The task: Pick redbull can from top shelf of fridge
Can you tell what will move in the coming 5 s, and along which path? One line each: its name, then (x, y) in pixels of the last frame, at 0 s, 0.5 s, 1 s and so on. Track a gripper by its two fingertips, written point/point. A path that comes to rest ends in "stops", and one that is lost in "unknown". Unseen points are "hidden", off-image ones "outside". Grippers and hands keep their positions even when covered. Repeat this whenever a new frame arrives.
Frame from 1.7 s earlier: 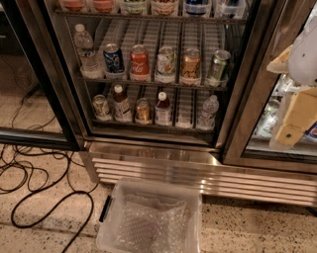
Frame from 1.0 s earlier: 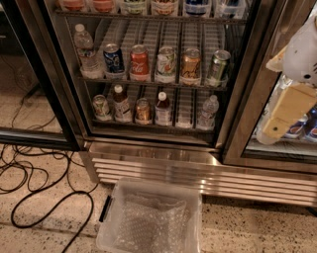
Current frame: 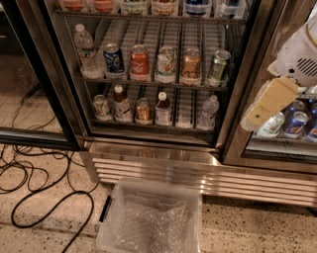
robot gripper with yellow fingers: (246, 127)/(246, 122) (225, 111)/(225, 107) (211, 97)/(211, 93) (202, 86)/(203, 82) (197, 81)/(197, 78) (185, 62)/(186, 60) (183, 56)/(185, 53) (182, 48)/(185, 46) (186, 34)/(189, 32) (194, 27)/(197, 26) (199, 21)/(202, 20)

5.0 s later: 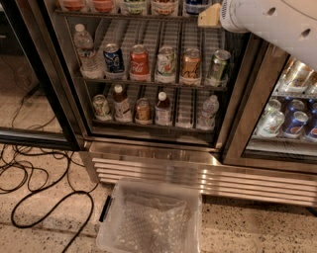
robot gripper with yellow fingers: (199, 21)/(202, 20) (200, 14)/(204, 13) (202, 9)/(208, 9) (205, 6)/(213, 6) (207, 2)/(218, 2) outside outside outside outside outside outside

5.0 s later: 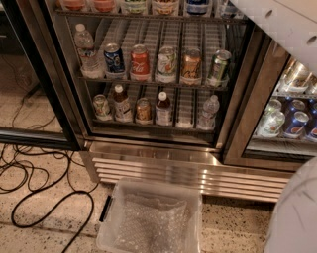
blue and silver Red Bull can: (229, 4) (230, 3) (230, 2) (232, 1) (234, 0) (232, 0) (219, 2) (208, 9) (201, 24) (187, 45) (172, 67)
robot gripper with yellow fingers: outside outside outside outside outside outside outside outside (188, 11)/(211, 26) (174, 31)/(197, 48) (159, 53)/(182, 71)

